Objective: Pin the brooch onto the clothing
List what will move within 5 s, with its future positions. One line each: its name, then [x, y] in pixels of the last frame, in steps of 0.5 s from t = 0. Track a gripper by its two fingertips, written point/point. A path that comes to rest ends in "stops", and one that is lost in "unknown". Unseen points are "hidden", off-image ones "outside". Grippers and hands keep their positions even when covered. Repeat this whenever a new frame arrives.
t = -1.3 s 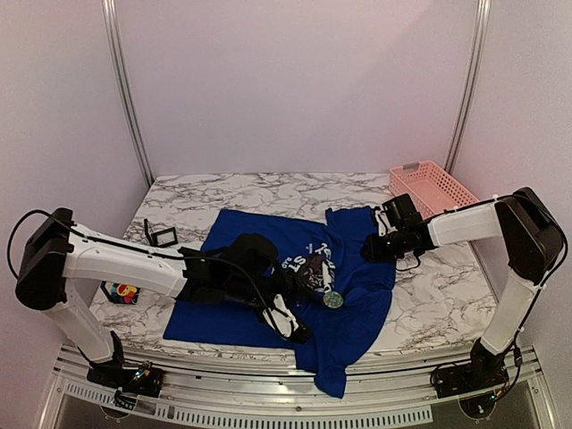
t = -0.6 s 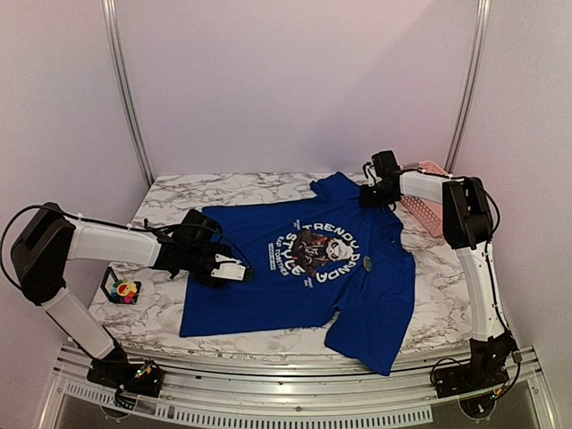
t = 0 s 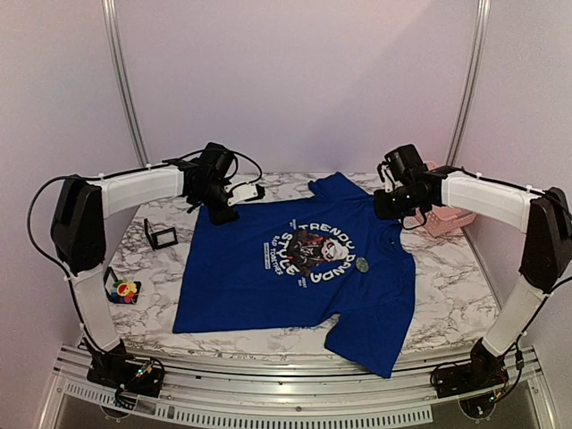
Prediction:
rainbow flower brooch: [125, 290] [125, 290] [125, 290] [125, 290] [125, 290] [125, 290] [125, 290] [125, 290] [124, 290] [123, 288] [130, 272]
robot's left gripper: [230, 203]/[234, 221] [214, 216]/[220, 231] [213, 207]/[221, 224] [208, 235]/[213, 248] [189, 282]/[192, 295] [187, 261]/[194, 284] [133, 249]/[147, 271] [126, 276]/[138, 291] [128, 286]/[135, 297] [132, 286]/[134, 288] [134, 270]/[134, 270]
robot's right gripper: [377, 211]/[382, 211] [401, 284]/[401, 284] [404, 289]/[404, 289] [362, 226]/[362, 226] [365, 218]/[365, 218] [351, 209]/[361, 209] [331, 190]/[356, 186] [329, 211]/[353, 204] [316, 208]/[341, 201] stops

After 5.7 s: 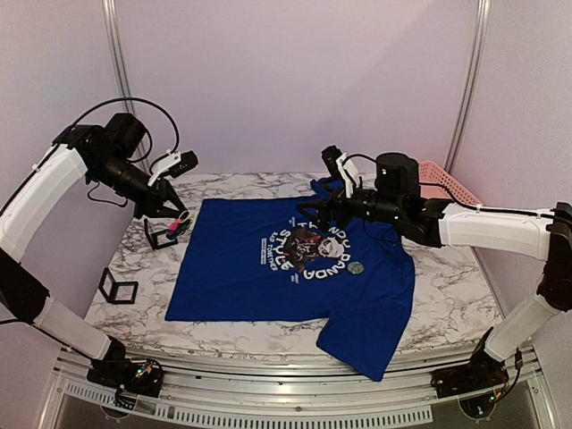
rainbow flower brooch: [178, 228] [175, 224] [168, 228] [185, 231] [199, 233] [210, 230] [224, 220] [249, 207] [264, 201] [267, 198] [265, 190]
robot's left gripper: [188, 216]/[188, 216] [171, 210]/[171, 210] [162, 209]/[162, 209] [174, 217]/[174, 217] [190, 216]/[190, 216] [205, 206]/[185, 237] [217, 207]/[199, 250] [244, 208]/[238, 229] [258, 207]/[257, 212] [259, 209]/[259, 209] [259, 205]/[259, 205]
robot's right gripper: [298, 206]/[320, 184] [270, 250]/[271, 202] [224, 251]/[221, 201] [212, 241]/[207, 210] [212, 241]/[212, 241] [226, 236]/[226, 236] [239, 228]/[239, 228] [267, 208]/[267, 208] [281, 210]/[281, 210] [280, 216]/[279, 210] [280, 214]/[275, 196]

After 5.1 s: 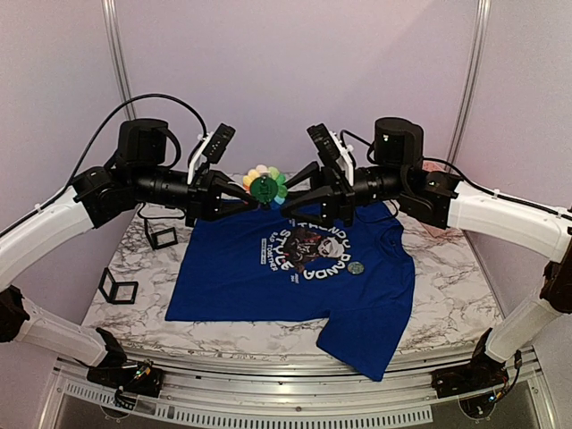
rainbow flower brooch: [265, 189] [267, 192] [267, 197] [268, 203] [269, 210] [270, 216] [263, 233] [260, 239] [267, 182] [277, 111] [283, 100]
robot's left gripper: [259, 205]/[259, 205] [259, 208]/[258, 209] [259, 213]/[259, 213] [257, 219]/[257, 221] [256, 216]/[254, 236] [253, 193]/[254, 221] [264, 216]/[266, 230] [261, 228]/[262, 231] [256, 194]/[256, 194] [263, 97]/[263, 97] [266, 91]/[266, 91]
robot's right gripper: [280, 212]/[275, 194] [277, 206]/[276, 191] [278, 208]/[277, 205] [279, 216]/[279, 215] [280, 217]/[280, 216] [282, 223]/[282, 222] [274, 243]/[274, 243] [273, 244]/[273, 244] [289, 234]/[293, 217] [296, 164]/[303, 149] [282, 135]/[283, 124]

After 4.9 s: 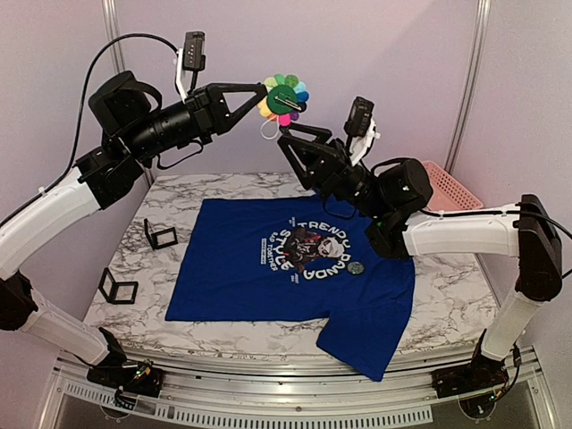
rainbow flower brooch: [282, 100] [284, 103] [284, 119] [287, 184] [281, 228] [274, 235] [273, 240] [273, 226] [270, 218] [263, 223] [261, 226]
robot's left gripper: [266, 89]/[266, 89] [267, 95]/[267, 95] [266, 112]/[267, 114] [231, 144]/[234, 170] [253, 191]/[256, 213] [269, 231]/[269, 246] [269, 239]/[269, 241] [270, 225]/[271, 227] [252, 222]/[253, 222] [256, 220]/[257, 220] [259, 224]/[260, 224]
robot's right gripper: [282, 138]/[283, 126] [280, 126]/[279, 120] [281, 136]/[281, 135] [291, 182]/[291, 182] [292, 240]/[292, 240] [286, 243]/[286, 243] [284, 248]/[284, 248] [292, 266]/[292, 244] [298, 234]/[301, 220] [272, 248]/[276, 240] [263, 237]/[263, 235]

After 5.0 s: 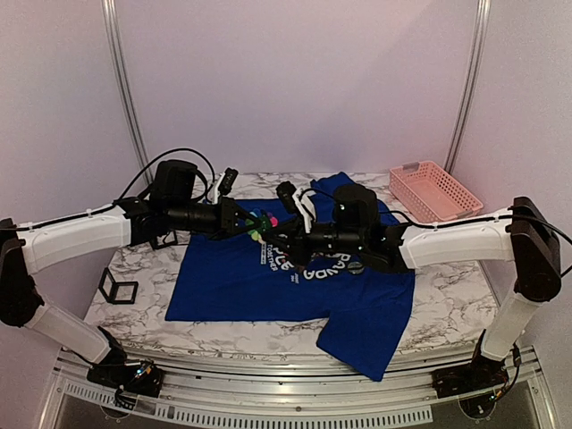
rainbow flower brooch: [261, 226] [262, 226] [262, 226] [263, 225] [267, 225] [273, 226] [280, 231] [285, 236] stops
robot's left gripper: [259, 224]/[260, 224] [259, 224]/[260, 223] [259, 224]/[260, 223] [260, 224]/[261, 224] [263, 221]/[264, 221] [273, 226]/[274, 226] [281, 230]/[282, 230] [283, 235]/[284, 235] stops
robot's right gripper: [263, 237]/[263, 235] [267, 240]/[269, 238] [264, 247]/[266, 245] [263, 239]/[264, 238] [269, 254]/[273, 248] [294, 234]/[302, 215] [288, 246]/[289, 229] [286, 244]/[284, 234] [285, 241]/[283, 234] [285, 239]/[284, 236] [286, 241]/[285, 238]

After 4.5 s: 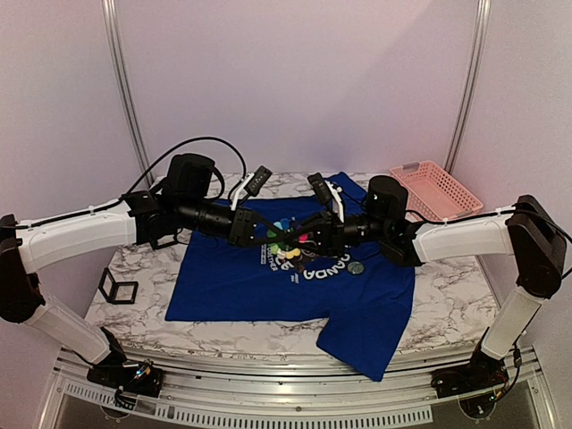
rainbow flower brooch: [286, 238] [287, 238] [287, 238] [288, 238] [288, 235] [287, 226] stops
robot's right gripper: [285, 240]/[284, 236] [286, 241]/[285, 238] [293, 250]/[290, 241] [296, 241]/[295, 239] [295, 236]/[295, 236] [295, 227]/[295, 226] stops

